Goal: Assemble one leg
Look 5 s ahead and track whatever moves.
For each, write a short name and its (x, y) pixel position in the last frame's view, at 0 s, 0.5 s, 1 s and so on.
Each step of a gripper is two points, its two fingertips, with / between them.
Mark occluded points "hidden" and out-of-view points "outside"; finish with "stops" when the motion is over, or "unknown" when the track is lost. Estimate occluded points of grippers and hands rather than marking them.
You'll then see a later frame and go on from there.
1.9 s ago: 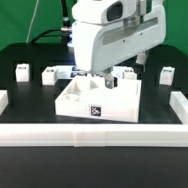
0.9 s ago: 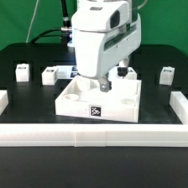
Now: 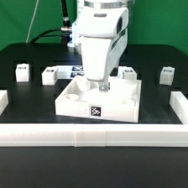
white square tabletop: (101, 99) (101, 99) (101, 99) (101, 99) (101, 99) (101, 99) (99, 99) (106, 103) (117, 105) (124, 107) (139, 110)
robot gripper: (105, 91)/(114, 76) (105, 91)/(112, 76) (100, 88)/(107, 75) (103, 90)/(110, 78) (103, 94)/(109, 82) (103, 90)/(106, 86) (104, 89)/(106, 86) (106, 92)/(106, 89) (112, 94)/(112, 91) (117, 95)/(116, 92) (130, 98)/(128, 95)

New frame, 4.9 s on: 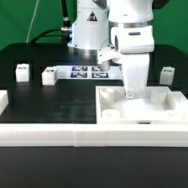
robot gripper: (130, 98)/(128, 95) (130, 99)/(129, 96) (129, 103)/(128, 92) (128, 97)/(128, 84) (127, 86)/(130, 73) (127, 76)/(134, 66) (128, 71)/(150, 65) (134, 68)/(167, 66) (141, 66)/(176, 67) (144, 65)/(176, 67) (146, 64)/(178, 67)

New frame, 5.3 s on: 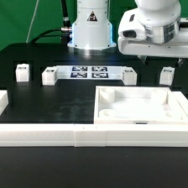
white table leg with tags: (167, 76) (167, 76) (167, 76) (168, 76) (169, 72) (170, 69) (171, 66) (173, 69) (175, 65) (177, 58) (169, 60)
robot gripper: (146, 65)/(178, 67) (147, 68)/(178, 70) (152, 75)/(183, 78) (161, 76)/(174, 77) (162, 73)/(176, 74) (162, 70)/(177, 71) (163, 67)/(179, 68) (165, 68)/(182, 67) (167, 63)/(185, 61) (168, 56)/(186, 54) (161, 57)/(179, 55)

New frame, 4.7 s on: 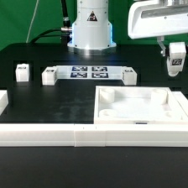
white table leg with tags: (176, 59) (164, 61) (166, 61) (175, 63) (178, 68) (178, 76) (179, 85) (178, 88) (174, 94) (176, 95) (175, 95)
robot gripper: (168, 56)/(186, 54) (156, 58)/(175, 55) (158, 57)/(177, 54) (167, 60)/(184, 57) (171, 64)/(186, 61) (171, 71)/(186, 68) (174, 79)/(186, 76) (171, 83)/(186, 80) (165, 90)/(186, 87) (167, 90)/(186, 88) (161, 91)/(186, 88)

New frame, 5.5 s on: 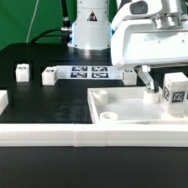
white square tabletop: (135, 111) (135, 111) (135, 111) (135, 111) (137, 110) (139, 109) stops
robot gripper: (156, 92)/(186, 88) (156, 89)/(186, 84) (156, 86)/(186, 81) (155, 88)/(186, 79) (163, 89)/(186, 81) (166, 87)/(186, 83) (164, 85)/(186, 85) (163, 83)/(186, 86) (162, 81)/(186, 87) (156, 85)/(186, 85) (153, 90)/(186, 83)

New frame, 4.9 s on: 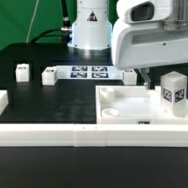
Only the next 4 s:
robot gripper: (151, 90)/(186, 83) (160, 90)/(186, 81) (164, 89)/(186, 84) (164, 86)/(186, 87) (167, 85)/(185, 89) (170, 83)/(183, 92) (171, 82)/(182, 94) (163, 84)/(184, 91) (156, 87)/(186, 89)

